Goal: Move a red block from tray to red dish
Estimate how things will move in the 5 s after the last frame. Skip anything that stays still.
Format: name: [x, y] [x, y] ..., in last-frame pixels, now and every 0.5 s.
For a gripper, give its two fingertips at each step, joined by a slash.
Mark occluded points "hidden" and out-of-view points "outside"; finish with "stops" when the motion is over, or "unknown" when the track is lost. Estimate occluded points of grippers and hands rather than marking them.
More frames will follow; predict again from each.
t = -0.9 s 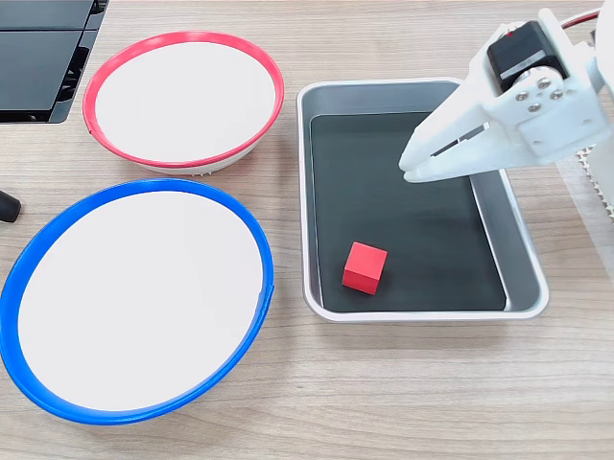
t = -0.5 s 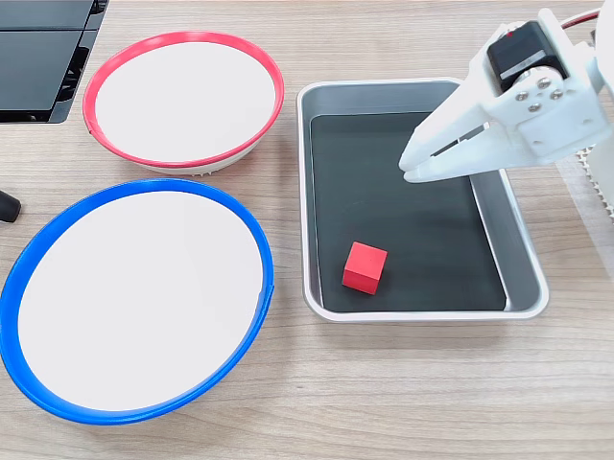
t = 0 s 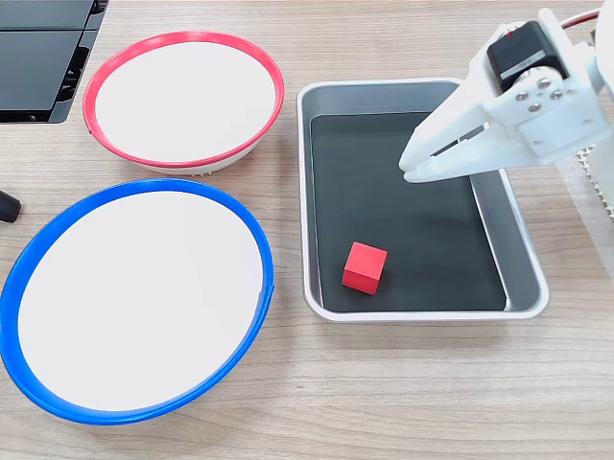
red block: [365, 267] [365, 267] [365, 267] [365, 267] [361, 266] [357, 265] [355, 266] [349, 262] [272, 154] [195, 47] [171, 78]
white robot gripper: [402, 167]/[407, 178] [385, 171]/[400, 197] [368, 175]/[394, 215] [351, 179]/[388, 234] [336, 209]/[388, 252] [321, 239]/[388, 270] [320, 257]/[375, 289] [325, 262]/[363, 287] [246, 154]/[286, 170] [166, 47]/[209, 54] [84, 54]/[165, 67]

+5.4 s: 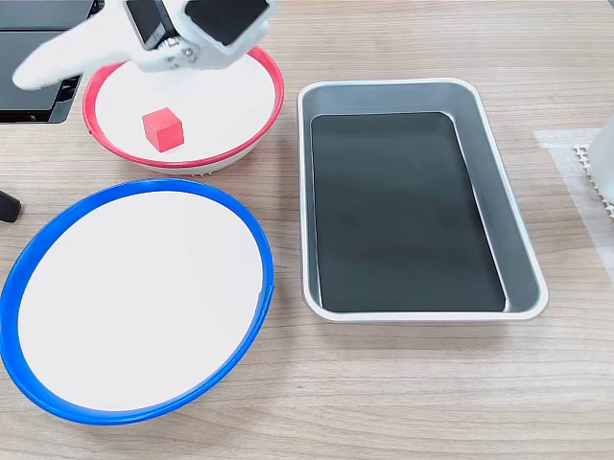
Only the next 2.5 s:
white robot gripper: [17, 81]/[137, 103] outside [366, 149]/[368, 162] [378, 157]/[382, 170] [390, 165]/[395, 177] [403, 173]/[408, 185]

